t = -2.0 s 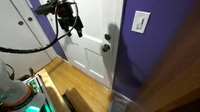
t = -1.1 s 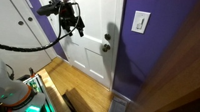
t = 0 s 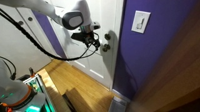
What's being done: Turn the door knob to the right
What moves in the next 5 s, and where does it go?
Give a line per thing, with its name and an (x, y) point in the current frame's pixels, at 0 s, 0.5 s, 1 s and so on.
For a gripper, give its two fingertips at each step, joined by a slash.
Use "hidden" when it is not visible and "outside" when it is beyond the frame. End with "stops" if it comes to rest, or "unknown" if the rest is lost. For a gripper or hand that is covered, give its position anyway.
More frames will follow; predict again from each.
gripper: (97, 50)/(88, 48) (97, 49)/(89, 47) (101, 51)/(93, 48) (104, 52)/(98, 50) (105, 52)/(101, 51) (105, 53)/(102, 52) (105, 53)/(103, 52) (104, 52)/(103, 52) stops

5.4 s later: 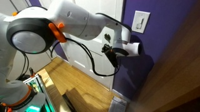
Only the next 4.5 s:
gripper: (102, 53)/(102, 52) (101, 52)/(101, 52) (101, 52)/(101, 52) (100, 53)/(100, 52) (100, 58)/(99, 51) (103, 58)/(101, 51) (106, 56)/(100, 49) (108, 53)/(99, 48) (99, 52)/(89, 47) (83, 50)/(75, 46)

